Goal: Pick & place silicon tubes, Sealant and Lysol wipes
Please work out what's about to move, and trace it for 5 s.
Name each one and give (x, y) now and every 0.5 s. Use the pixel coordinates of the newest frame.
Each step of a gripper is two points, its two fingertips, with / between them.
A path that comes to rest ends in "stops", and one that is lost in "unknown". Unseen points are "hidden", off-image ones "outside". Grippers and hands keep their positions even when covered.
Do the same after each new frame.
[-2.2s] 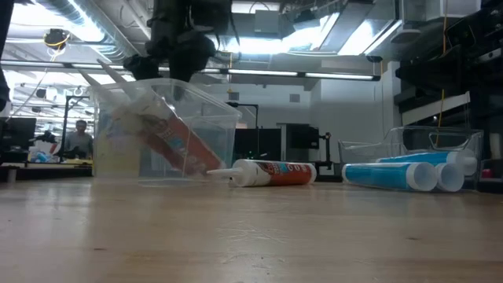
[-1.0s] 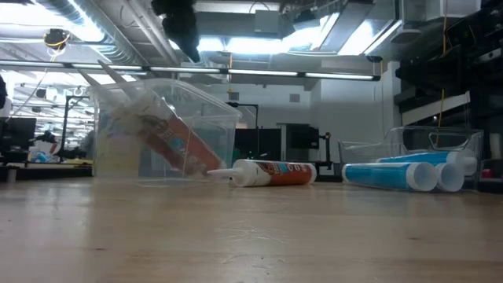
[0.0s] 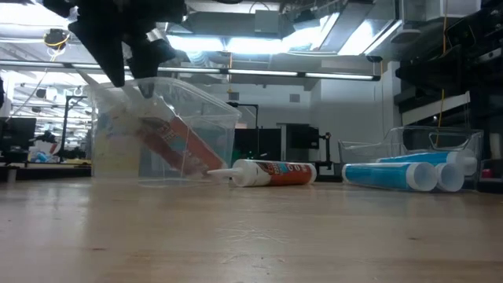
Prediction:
clear plastic bin: (163, 130) (124, 119) (88, 110) (71, 108) stops
orange and white sealant tube: (269, 173) (274, 173) (280, 174) (290, 175) (295, 175) (299, 175) (294, 175) (288, 174) (282, 174) (278, 174) (276, 174)
orange and white sealant tube: (170, 130) (124, 119) (79, 110) (41, 108) stops
orange and white sealant tube: (149, 134) (108, 126) (75, 119) hidden hidden hidden hidden hidden hidden hidden hidden
robot's left gripper: (147, 97)/(118, 85) (73, 57)/(42, 28) outside outside outside outside (297, 86)/(304, 76) (290, 134)/(300, 130) (283, 140)/(300, 131) (276, 158)/(297, 154) (270, 161)/(291, 159)

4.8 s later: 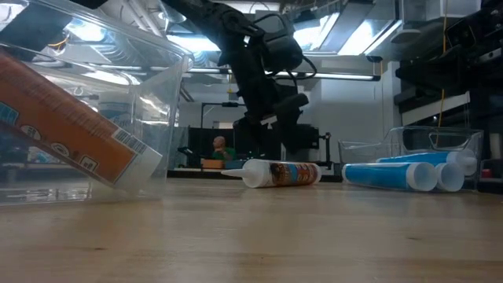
orange and white sealant tube: (277, 174) (274, 174) (271, 173) (271, 173) (268, 173) (266, 173) (264, 173) (265, 173) (261, 173) (262, 173) (261, 161)
robot's left gripper: (273, 159)/(294, 155) (272, 161)/(293, 159) (274, 161)/(292, 159) (266, 162)/(284, 163) (258, 165)/(277, 166) (256, 179)/(275, 183) (255, 185)/(275, 190) (257, 187)/(272, 190) (252, 190)/(265, 193) (249, 194)/(260, 195) (248, 182)/(258, 181)

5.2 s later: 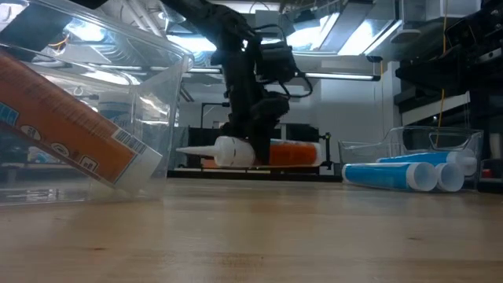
orange and white sealant tube: (260, 153) (257, 113) (235, 62) (210, 16) hidden hidden hidden hidden hidden (47, 3) (36, 17)
robot's left gripper: (254, 168)/(264, 166) (257, 130)/(267, 124) (239, 79)/(250, 65) (202, 32)/(213, 7) outside outside outside outside outside outside outside

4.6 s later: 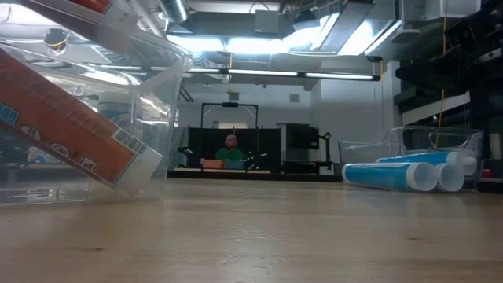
orange and white sealant tube: (47, 3) (33, 20) (39, 50) (51, 76) (53, 79) stops
robot's left gripper: outside outside outside (11, 58)/outside (82, 29)/outside (106, 17)/outside (131, 33)/(139, 14) (172, 49)/(172, 26) (175, 66)/(177, 43) (159, 77)/(157, 53) (147, 74)/(143, 57)

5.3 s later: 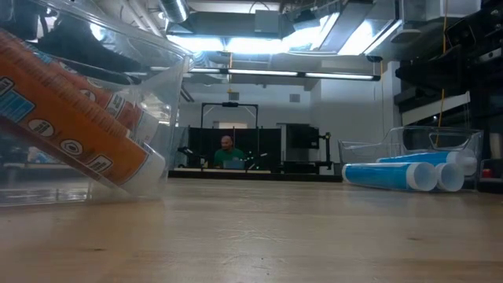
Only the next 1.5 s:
robot's left gripper: (142, 83)/(141, 69) (143, 78)/(128, 63) stops

